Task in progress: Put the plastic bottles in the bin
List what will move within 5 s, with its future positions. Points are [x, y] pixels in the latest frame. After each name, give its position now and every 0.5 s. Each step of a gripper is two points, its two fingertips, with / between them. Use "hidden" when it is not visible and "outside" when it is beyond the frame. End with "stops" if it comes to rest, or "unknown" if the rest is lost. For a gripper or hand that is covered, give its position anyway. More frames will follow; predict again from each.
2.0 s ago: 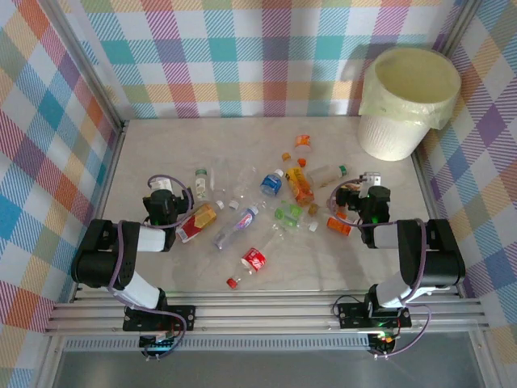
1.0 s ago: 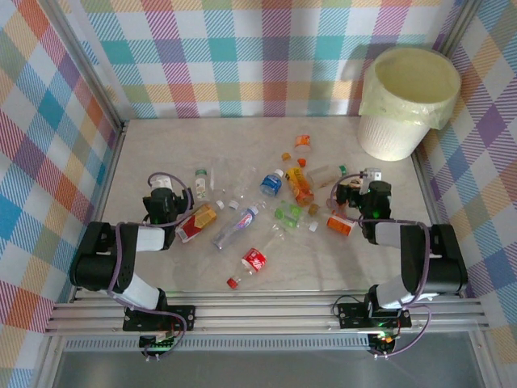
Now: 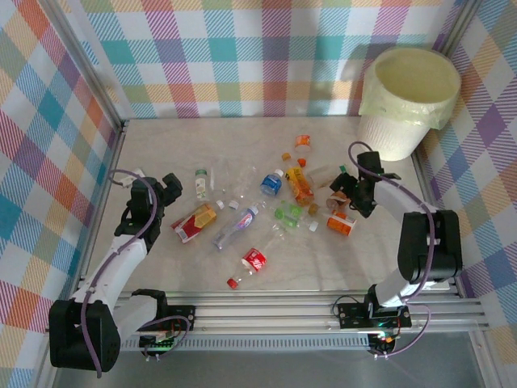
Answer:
white bin with yellow liner: [406, 103] [406, 103] [406, 103] [406, 103] [406, 103] [406, 103] [402, 105] [392, 110] [384, 115] stops
brown-label bottle: [343, 195] [346, 196] [357, 188] [353, 121] [383, 82] [399, 63] [393, 73] [381, 83] [370, 93] [368, 101] hidden
robot's left gripper: [145, 195]/[170, 179] [150, 197]/[174, 181] [165, 187]/[188, 172] [185, 178]/[209, 164] [178, 181]/[202, 165] [176, 185]/[200, 169] [176, 188]/[200, 173] [178, 189]/[202, 173] [177, 190]/[201, 174] [170, 201]/[193, 183] [166, 226]/[180, 198]
robot's right gripper: [336, 189]/[357, 207] [340, 195]/[356, 209] [350, 186]/[360, 194] [346, 128]/[357, 132] [377, 69]/[388, 73] [387, 74]/[398, 80] [380, 82]/[390, 88] [371, 95]/[379, 102] [357, 95]/[368, 105] [359, 91]/[375, 103] [368, 82]/[391, 91]

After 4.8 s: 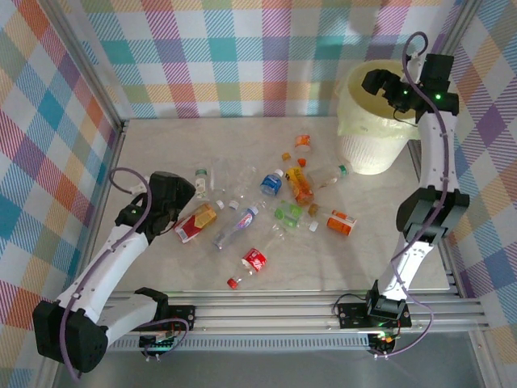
red and gold label bottle: [196, 221] [196, 221] [196, 221] [193, 219] [183, 211] [212, 183] [258, 160] [280, 161] [283, 163] [290, 160] [338, 107]
robot's left gripper: [165, 212]/[185, 188] [177, 238]/[182, 208] [190, 245]/[183, 217] [183, 237]/[176, 216] [167, 230]/[166, 212] [178, 171]/[188, 159] [244, 148]/[256, 146] [262, 150]/[274, 150] [263, 150]/[274, 150] [256, 148]/[276, 147] [197, 153]/[227, 144]
robot's right gripper: [364, 82]/[384, 94] [355, 105]/[376, 108] [343, 132]/[366, 127] [342, 137]/[365, 131] [327, 151]/[348, 147] [307, 163]/[325, 154] [283, 178]/[297, 162] [271, 179]/[283, 164] [272, 176]/[282, 167] [276, 174]/[287, 164] [326, 122]/[341, 117]

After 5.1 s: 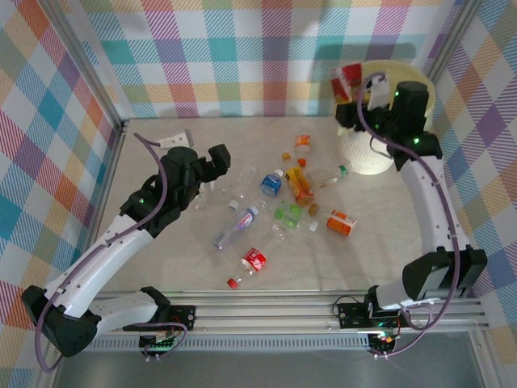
red and gold label bottle: [350, 94] [389, 73] [387, 81] [385, 87] hidden hidden hidden hidden hidden hidden hidden
robot's left gripper: [189, 159]/[220, 149] [177, 177]/[208, 167] [188, 190]/[217, 181] [188, 196]/[217, 185] [190, 197]/[219, 187] [189, 197]/[218, 186] [189, 193]/[216, 180] [186, 191]/[213, 176] [184, 191]/[211, 176] [184, 192]/[210, 177] [187, 189]/[213, 175]
robot's right gripper: [337, 107]/[353, 103] [377, 78]/[393, 81] [378, 90]/[393, 94] [373, 95]/[390, 100] [373, 87]/[398, 94] [373, 90]/[403, 97] [328, 162]/[355, 159] [318, 215]/[338, 201] [326, 227]/[341, 213] [329, 231]/[342, 219] [332, 225]/[343, 217]

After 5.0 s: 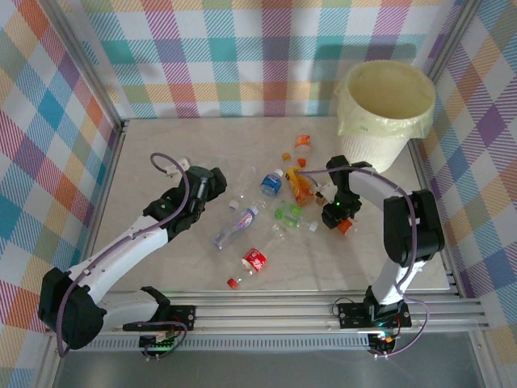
orange-label bottle with gold cap: [338, 217] [335, 187] [356, 129] [372, 83] hidden hidden hidden hidden hidden hidden hidden
robot's left gripper: [187, 189]/[214, 174] [207, 178]/[233, 167] [210, 177]/[235, 166] [205, 177]/[229, 165] [197, 181]/[222, 169] [193, 185]/[219, 172] [192, 188]/[218, 175] [194, 189]/[220, 176] [198, 193]/[224, 182] [209, 211]/[236, 205] [211, 227]/[236, 231]
robot's right gripper: [332, 225]/[343, 216] [328, 192]/[341, 185] [330, 130]/[345, 124] [366, 78]/[383, 78] [388, 86]/[404, 90] [393, 93]/[411, 98] [390, 92]/[417, 97] [385, 89]/[417, 96] [371, 122]/[398, 132] [356, 149]/[374, 166] [354, 149]/[371, 166]

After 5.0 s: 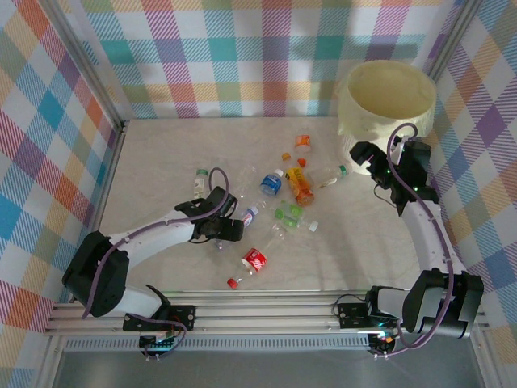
bluish clear bottle with purple label: [235, 228] [239, 217] [243, 206] [256, 192] [283, 174] [303, 161] [312, 156] [317, 154] hidden hidden hidden
robot's left gripper: [212, 227]/[236, 231] [221, 233]/[237, 237] [225, 229]/[237, 231] [260, 189]/[270, 190] [295, 174]/[301, 176] [301, 174]/[307, 177] [295, 173]/[310, 177] [259, 166]/[283, 168] [234, 174]/[261, 173] [224, 179]/[251, 176] [220, 181]/[248, 177]
robot's right gripper: [354, 149]/[371, 166] [353, 149]/[370, 165] [343, 148]/[360, 160] [325, 144]/[339, 150] [305, 147]/[316, 148] [299, 152]/[304, 153] [302, 147]/[308, 148] [333, 122]/[344, 123] [383, 75]/[398, 77] [413, 63]/[430, 65] [414, 79]/[430, 82]

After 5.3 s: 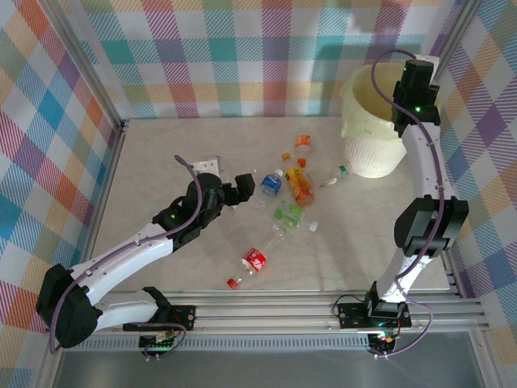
robot's left gripper: [220, 181]/[248, 177] [215, 184]/[243, 179] [201, 194]/[230, 184] [187, 201]/[213, 186] [186, 203]/[211, 186] [187, 204]/[211, 186] [185, 207]/[209, 189] [183, 212]/[207, 194] stops
robot's right gripper: [414, 87]/[430, 90] [409, 87]/[434, 93] [403, 85]/[437, 93] [382, 97]/[414, 106] [359, 140]/[380, 156] [334, 163]/[351, 185] [324, 159]/[339, 180] [316, 167]/[333, 186] [324, 180]/[341, 196] [326, 183]/[345, 191] [322, 180]/[336, 183]

